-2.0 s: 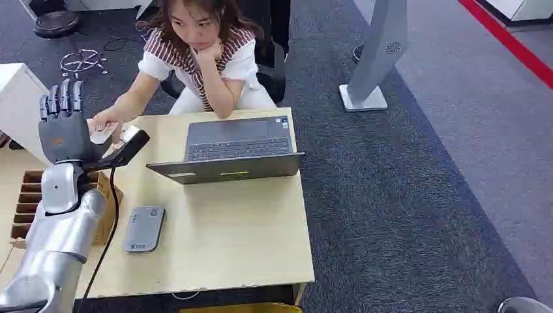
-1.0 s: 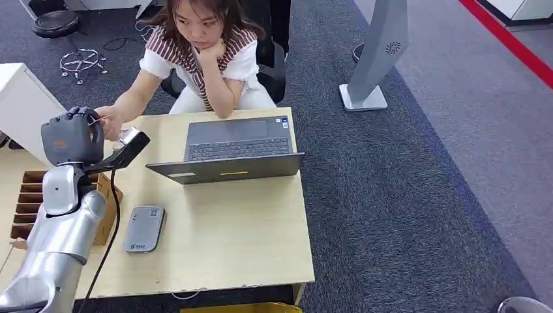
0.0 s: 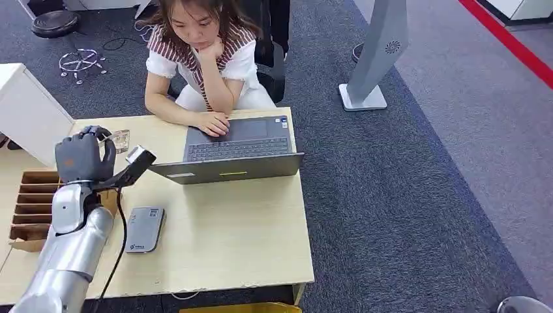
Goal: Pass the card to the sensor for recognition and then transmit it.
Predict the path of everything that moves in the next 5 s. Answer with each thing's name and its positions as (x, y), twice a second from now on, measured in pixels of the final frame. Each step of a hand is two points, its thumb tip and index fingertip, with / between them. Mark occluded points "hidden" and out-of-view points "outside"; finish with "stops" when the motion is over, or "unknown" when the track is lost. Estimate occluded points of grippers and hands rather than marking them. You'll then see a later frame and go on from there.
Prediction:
pale printed card: (105, 140) (113, 205) (118, 223) (126, 227) (131, 223) (127, 213) (102, 169) (84, 135) (73, 113) (79, 109) (100, 112)
gray laptop: (235, 152) (235, 152) (238, 150) (245, 144) stops
robot hand: (108, 142)/(108, 133) (118, 206)/(118, 198) (122, 224)/(124, 216) (130, 228)/(131, 220) (133, 225)/(135, 217) (130, 215)/(132, 207) (106, 172)/(107, 164) (89, 139)/(89, 132) (77, 116)/(75, 108) (79, 114)/(73, 99) (90, 128)/(63, 81)
human hand on the left: (227, 123)/(228, 131) (209, 143)/(214, 151) (183, 169)/(194, 178) (191, 161)/(202, 173) (186, 150)/(187, 170) (178, 138)/(174, 148) (176, 133)/(177, 147) (150, 124)/(155, 141) (88, 107)/(96, 127) (79, 104)/(82, 114) (94, 109)/(90, 117)
human hand on the right: (198, 51)/(216, 41) (200, 51)/(218, 41) (205, 50)/(222, 40) (215, 52)/(226, 47) (231, 77)/(229, 83) (248, 109)/(254, 115) (232, 107)/(230, 113) (226, 107)/(221, 112) (228, 108)/(224, 113) (229, 108)/(225, 113) outside

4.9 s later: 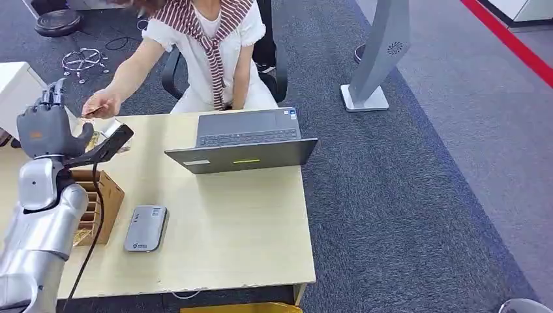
pale printed card: (94, 110) (124, 122) (122, 128) (121, 134) stops
robot hand: (88, 125)/(63, 80) (99, 143)/(62, 89) (108, 184)/(82, 132) (117, 226)/(103, 176) (114, 250)/(101, 201) (105, 261)/(86, 214) (95, 268)/(70, 223) (86, 252)/(62, 205) (86, 243)/(63, 199) (80, 246)/(54, 202) (79, 247)/(54, 203)
human hand on the left: (86, 108)/(85, 116) (124, 112)/(112, 119) (121, 118)/(111, 124) (119, 124)/(109, 129) stops

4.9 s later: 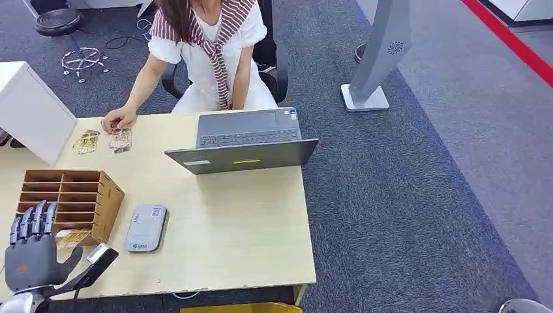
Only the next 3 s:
robot hand: (79, 247)/(54, 203) (79, 248)/(54, 204) (81, 252)/(58, 206) (75, 246)/(62, 216) (68, 239)/(66, 227) stops

